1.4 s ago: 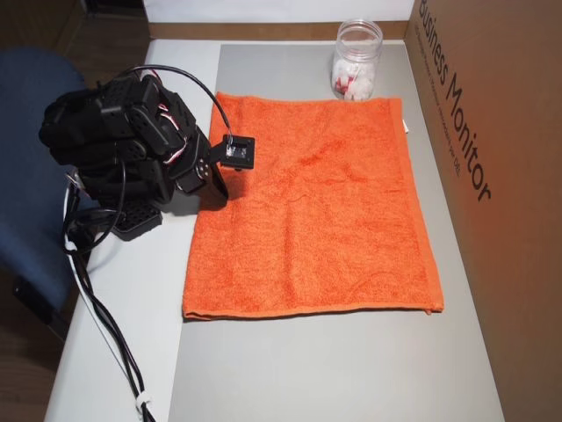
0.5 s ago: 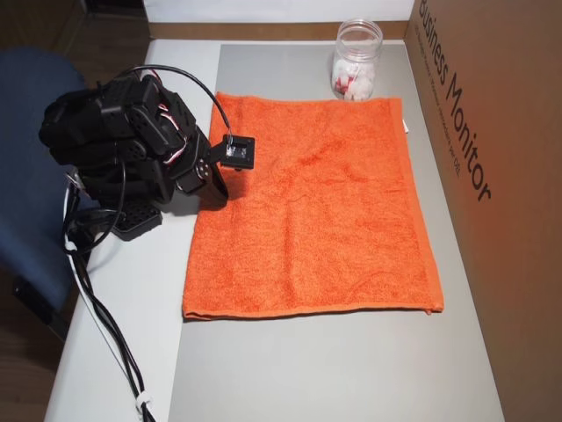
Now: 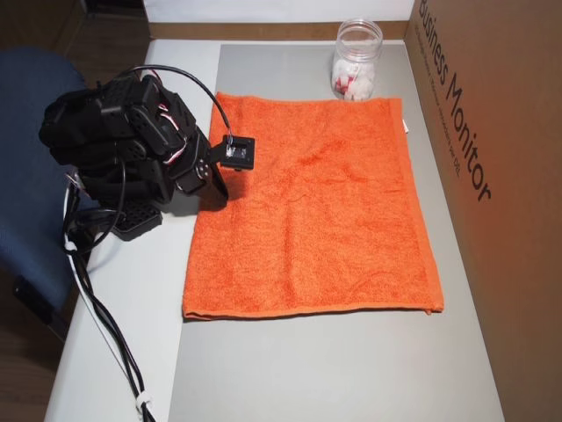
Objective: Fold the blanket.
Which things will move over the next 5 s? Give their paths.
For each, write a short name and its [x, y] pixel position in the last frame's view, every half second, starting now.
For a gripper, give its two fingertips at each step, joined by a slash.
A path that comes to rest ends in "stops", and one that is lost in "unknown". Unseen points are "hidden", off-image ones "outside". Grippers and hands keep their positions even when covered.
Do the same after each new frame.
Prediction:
black robot gripper: [220, 206]/[226, 200] [220, 201]/[226, 196] [220, 196]/[226, 191] [219, 194]/[225, 189] [214, 203]/[219, 198] [198, 216]/[208, 207] [167, 236]/[189, 217] [136, 256]/[170, 227] [132, 288]/[173, 255] [148, 318]/[188, 285] [167, 321]/[199, 288]

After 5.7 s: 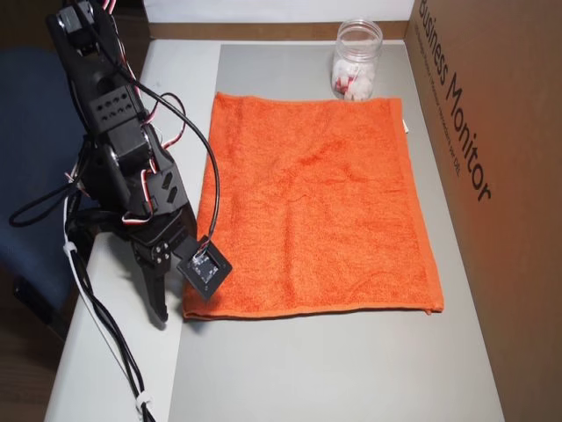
orange towel: [311, 208] [311, 209] [311, 209] [311, 209] [312, 209] [312, 209] [312, 207] [313, 203] [317, 202] [323, 199] [331, 193]
black robot gripper: [164, 321]/[198, 288] [166, 323]/[199, 290] [174, 332]/[204, 300] [186, 318]/[204, 300] [198, 305]/[204, 300] [199, 304]/[205, 299] [197, 292]/[204, 286] [193, 261]/[200, 256] [211, 240]/[218, 234] [236, 209]/[242, 203] [270, 164]/[276, 156]

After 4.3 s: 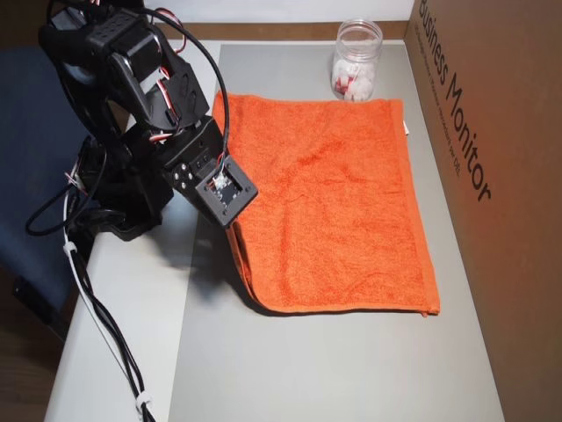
orange towel: [320, 201] [328, 196] [336, 190] [343, 183] [343, 172] [346, 163] [349, 159] [350, 157] [350, 162] [350, 168] [351, 171]
black robot gripper: [222, 227]/[229, 222] [257, 182]/[262, 175] [291, 138]/[296, 129] [322, 96]/[326, 85] [340, 64]/[342, 55] [362, 47]/[364, 38] [384, 47]/[384, 38] [383, 35]/[382, 28] [383, 54]/[382, 47] [383, 73]/[382, 67] [382, 87]/[382, 81]

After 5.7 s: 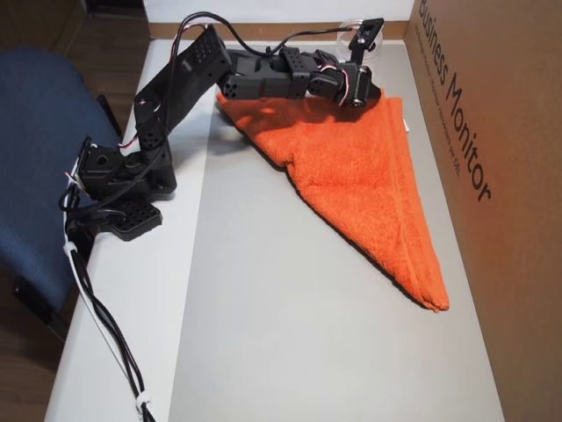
black robot gripper: [381, 95]/[380, 89] [383, 99]/[381, 90] [386, 102]/[382, 88] [384, 93]/[380, 78] [383, 68]/[378, 56] [382, 43]/[377, 34] [361, 36]/[358, 28] [325, 41]/[326, 35] [277, 59]/[286, 59] [244, 67]/[263, 66] [217, 90]/[239, 87]

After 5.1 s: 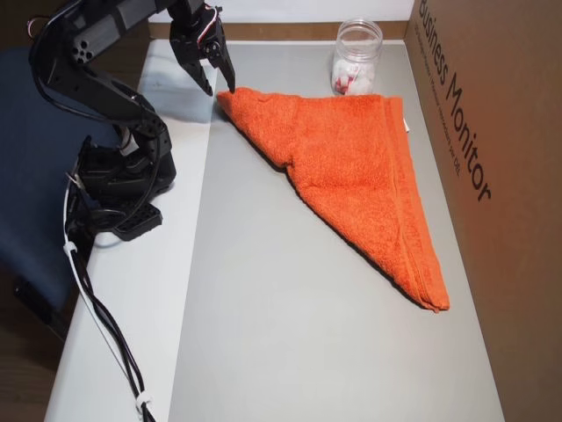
black robot gripper: [212, 96]/[234, 92] [215, 99]/[235, 95] [215, 103]/[234, 99] [217, 108]/[237, 105] [209, 111]/[229, 109] [213, 109]/[232, 106] [216, 108]/[235, 101] [216, 108]/[235, 97] [216, 108]/[233, 97] [217, 109]/[232, 97] [220, 105]/[232, 97]

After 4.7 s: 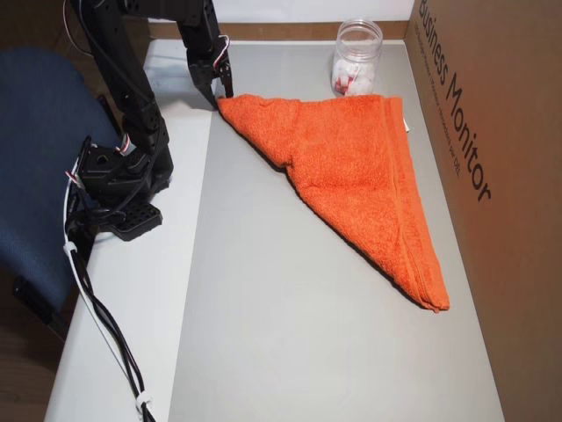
orange towel: [352, 174] [352, 173] [353, 172] [353, 171] [354, 168] [356, 165] [359, 164] [364, 169] [373, 180] [382, 198] [388, 208]
black robot gripper: [218, 109]/[231, 98] [221, 102]/[232, 96] [230, 91]/[239, 90] [235, 64]/[244, 64] [247, 30]/[256, 29] [256, 10]/[264, 8] outside [344, 10]/[347, 7] [390, 57]/[392, 48] [426, 127]/[426, 119] [447, 170]/[447, 161]

